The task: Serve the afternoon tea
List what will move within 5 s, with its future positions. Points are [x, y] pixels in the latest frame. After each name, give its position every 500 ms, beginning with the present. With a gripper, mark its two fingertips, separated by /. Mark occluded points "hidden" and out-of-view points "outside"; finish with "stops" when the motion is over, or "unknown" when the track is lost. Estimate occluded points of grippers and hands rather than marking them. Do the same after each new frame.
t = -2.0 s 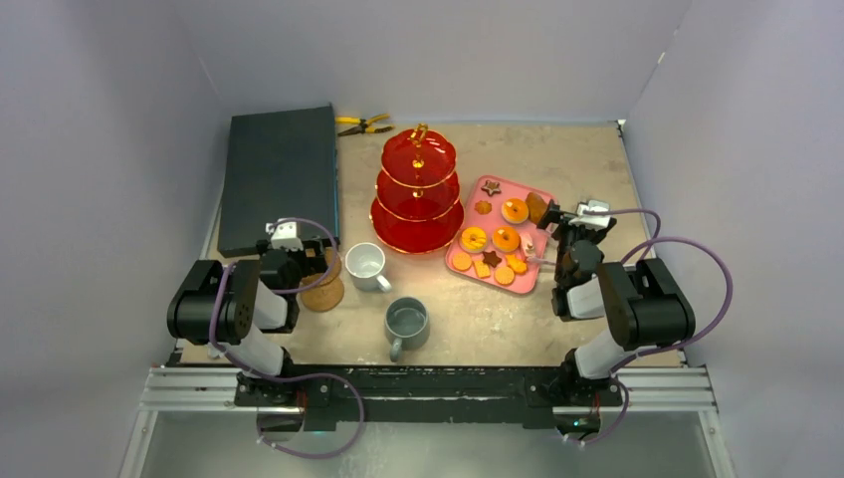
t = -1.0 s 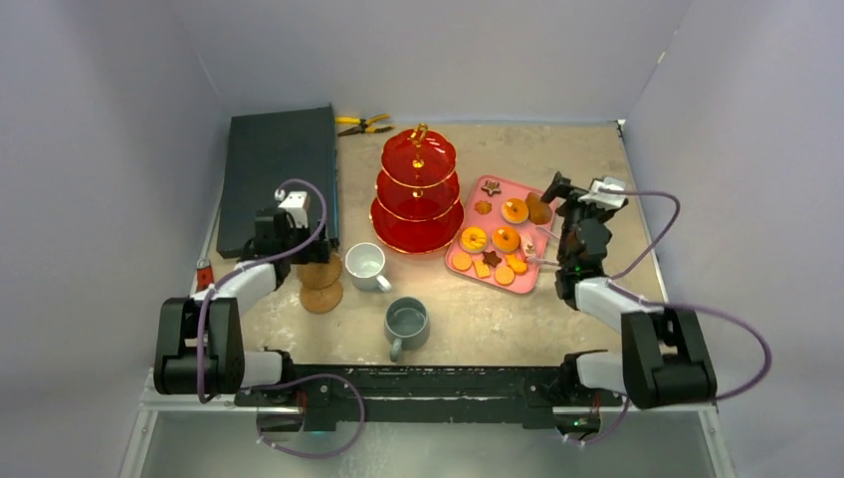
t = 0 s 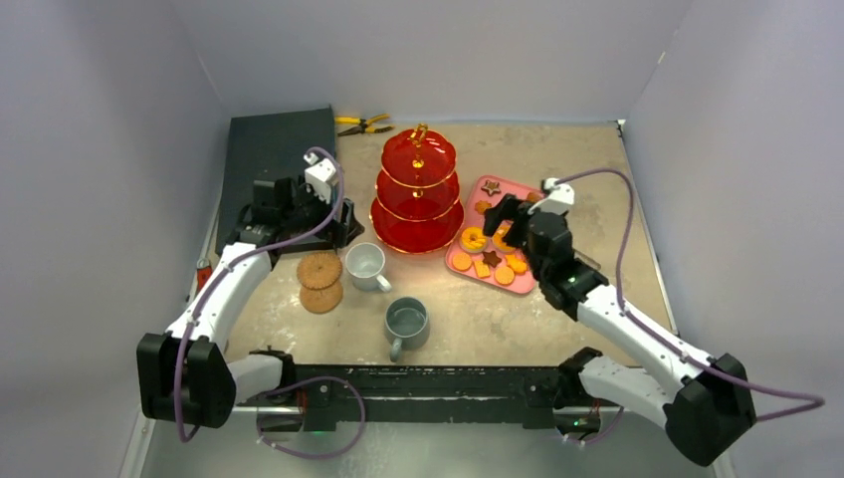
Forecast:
white mug: [367, 265] [367, 265] [361, 267] [355, 268] [345, 270] [328, 270] [314, 267] stops
grey mug: [406, 325] [406, 325] [404, 328] [402, 332] [392, 329] [370, 315] [360, 309] stops
round woven coaster: [319, 269] [319, 269] [317, 270] [315, 270] [306, 273] [286, 279] [275, 280] stops
round woven coaster: [320, 293] [320, 293] [320, 294] [319, 294] [313, 296] [298, 301] [291, 305] stops
robot's left gripper: [333, 210]/[362, 229] [337, 223]/[358, 241] [356, 242]/[363, 250] [348, 251]/[350, 253] [329, 252]/[331, 254] [302, 249]/[304, 251] [299, 228]/[329, 253] [314, 178]/[347, 202] [371, 165]/[398, 196] [416, 221]/[431, 260] [435, 235]/[447, 273]
robot's right gripper: [487, 211]/[522, 218] [418, 293]/[449, 280] [408, 310]/[431, 297] [415, 315]/[423, 310] [411, 309]/[412, 308] [379, 289]/[381, 288] [353, 283]/[386, 267] [424, 206]/[462, 203] [515, 207]/[547, 216] [533, 228]/[554, 236] [548, 224]/[571, 233]

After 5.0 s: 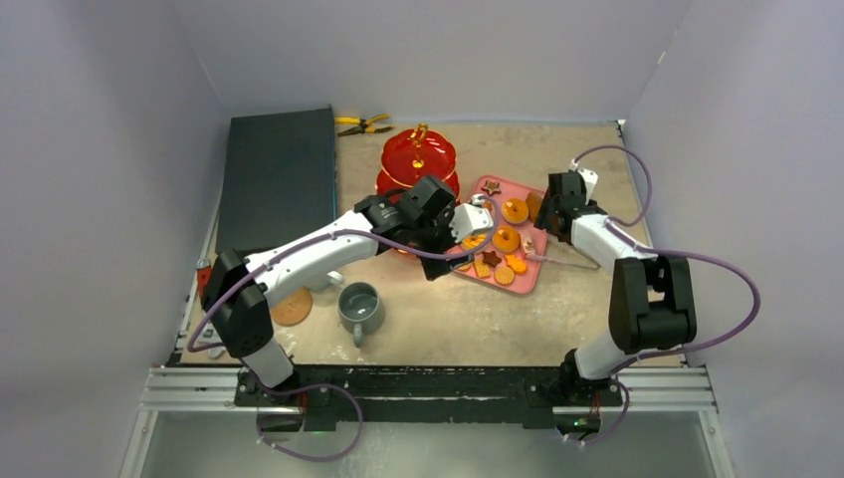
pink-tipped metal tongs: [562, 254] [560, 254] [556, 256] [546, 260] [546, 260] [546, 260] [543, 257] [536, 247] [515, 238] [478, 233] [472, 229]
robot's left gripper: [436, 234]/[448, 272] [435, 225]/[449, 264] [432, 219]/[447, 259] [431, 218]/[446, 258] [430, 219]/[445, 259] [429, 220]/[444, 260] [428, 219]/[443, 259] [423, 224]/[436, 266] [431, 204]/[428, 253] [448, 211]/[434, 241] [432, 244]/[430, 247]
robot's right gripper: [547, 224]/[572, 232] [538, 228]/[564, 232] [544, 229]/[555, 230] [550, 224]/[551, 224] [541, 234]/[554, 236] [545, 222]/[561, 225] [550, 235]/[552, 236] [553, 232]/[554, 232] [517, 204]/[518, 204] [474, 211]/[474, 211] [453, 207]/[453, 207]

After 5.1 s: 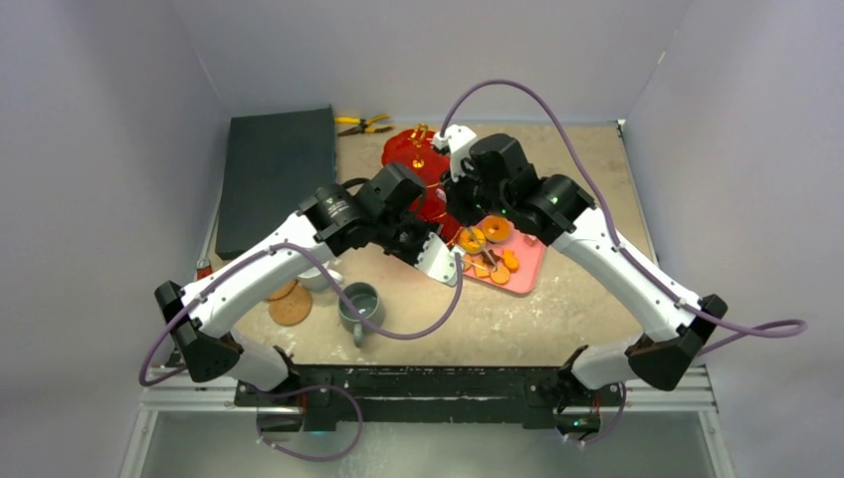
pink-tipped metal tongs: [471, 228] [445, 191] [449, 169] [450, 169] [446, 169] [442, 169] [440, 168] [440, 165] stops
robot's left gripper: [431, 245]/[430, 248] [434, 222]/[434, 226] [432, 209]/[432, 213] [434, 213]/[433, 216] [426, 210]/[426, 214] [423, 209]/[423, 213] [424, 206]/[424, 209] stops
robot's right gripper: [449, 207]/[453, 203] [445, 184]/[482, 153] [471, 205]/[498, 156] [447, 224]/[462, 168] [426, 216]/[431, 166] [443, 210]/[452, 165] [438, 207]/[436, 156] [436, 203]/[432, 152] [418, 185]/[420, 146] [416, 178]/[422, 141] [421, 195]/[419, 159]

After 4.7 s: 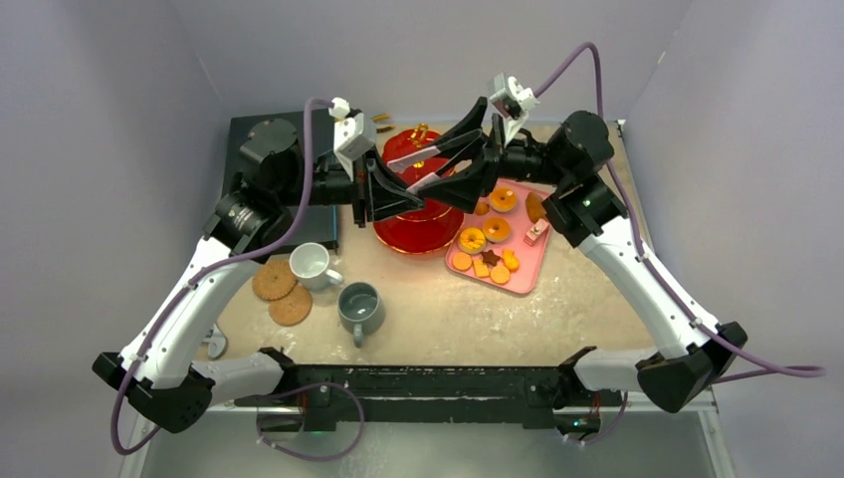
pink-tipped metal tongs: [435, 161] [434, 166] [434, 167] [433, 168] [430, 169] [442, 171] [483, 185] [505, 212] [506, 221] stops
robot's left gripper: [425, 197]/[426, 200] [425, 203]/[425, 206] [425, 205]/[426, 208] [425, 200]/[425, 203] [424, 194]/[426, 204] [393, 155]/[417, 197] [356, 145]/[395, 177] [357, 152]/[395, 179] stops
robot's right gripper: [418, 188]/[419, 151] [420, 192]/[419, 158] [419, 192]/[417, 162] [416, 190]/[414, 161] [414, 185]/[413, 172] [417, 169]/[421, 160] [471, 182]/[482, 178] [499, 201]/[521, 201] [496, 207]/[522, 209] [489, 211]/[516, 214] [488, 212]/[515, 215]

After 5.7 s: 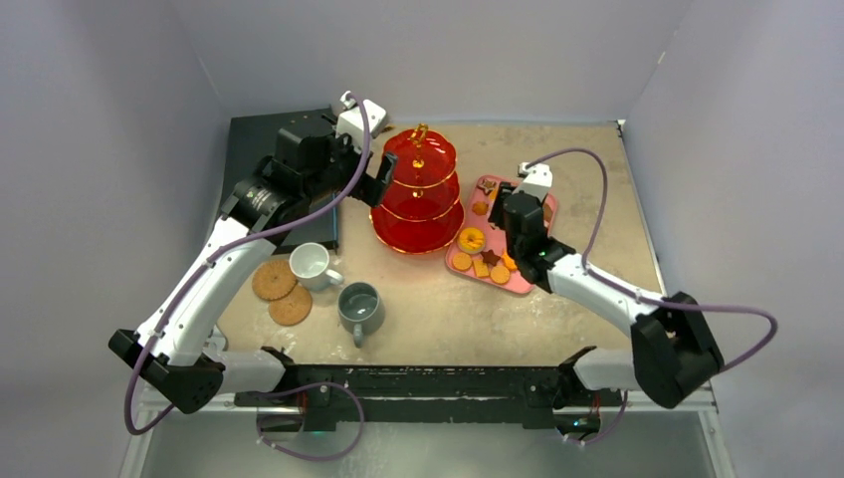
pink-tipped metal tongs: [506, 221] [480, 222] [464, 226] [464, 223] [463, 226] [460, 277] [454, 294] [454, 296] [453, 296] [451, 297] [446, 300]
orange glazed donut: hidden [455, 222] [446, 228] [438, 228] [431, 228] stops
robot's left gripper: [353, 153]/[391, 179] [352, 156]/[389, 181] [351, 158]/[388, 182] [351, 158]/[388, 182] [351, 157]/[388, 182] [352, 158]/[389, 183] [362, 166]/[393, 195] [369, 170]/[395, 200] stops
robot's right gripper: [499, 199]/[519, 203] [462, 207]/[481, 207] [450, 210]/[467, 212] [448, 211]/[470, 216] [453, 209]/[478, 214] [486, 192]/[511, 201] [459, 223]/[480, 225] [446, 271]/[462, 270] [440, 278]/[459, 276] [451, 284]/[468, 283] [443, 292]/[459, 290]

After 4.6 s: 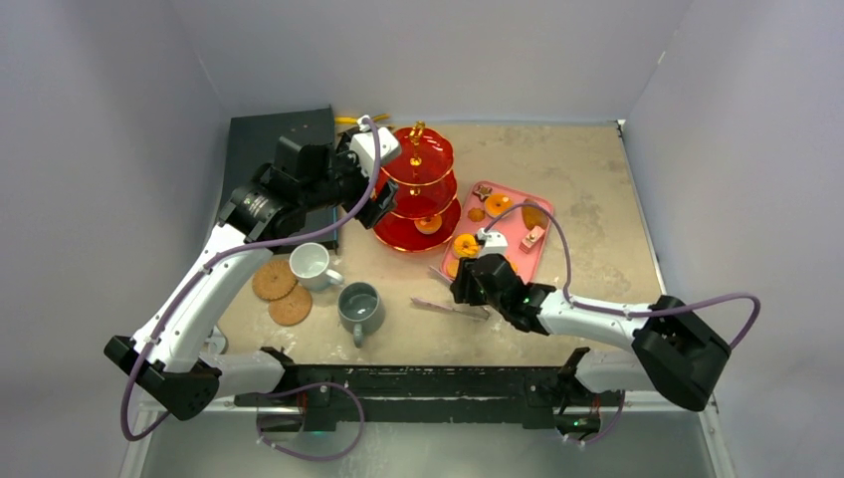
pink-tipped metal tongs: [451, 297] [445, 301] [434, 291] [431, 261] [431, 248] [430, 246] [420, 232] [412, 203] [405, 173] [397, 143] [399, 147]
robot's left gripper: [372, 174]/[395, 203] [373, 175]/[395, 205] [384, 206]/[393, 239] [409, 244]/[399, 271] [401, 254]/[398, 259] [391, 242]/[387, 250] [397, 252]/[396, 255] [393, 214]/[394, 217] [367, 185]/[367, 188] [369, 190]/[369, 192] [371, 193]/[371, 195]
robot's right gripper: [451, 287]/[468, 285] [442, 292]/[456, 291] [449, 288]/[449, 288] [436, 247]/[436, 247] [434, 235]/[434, 235] [434, 234]/[434, 234] [416, 235]/[441, 210] [461, 164]/[498, 129] [436, 171]/[448, 135] [420, 178]/[418, 139] [395, 182]/[391, 143]

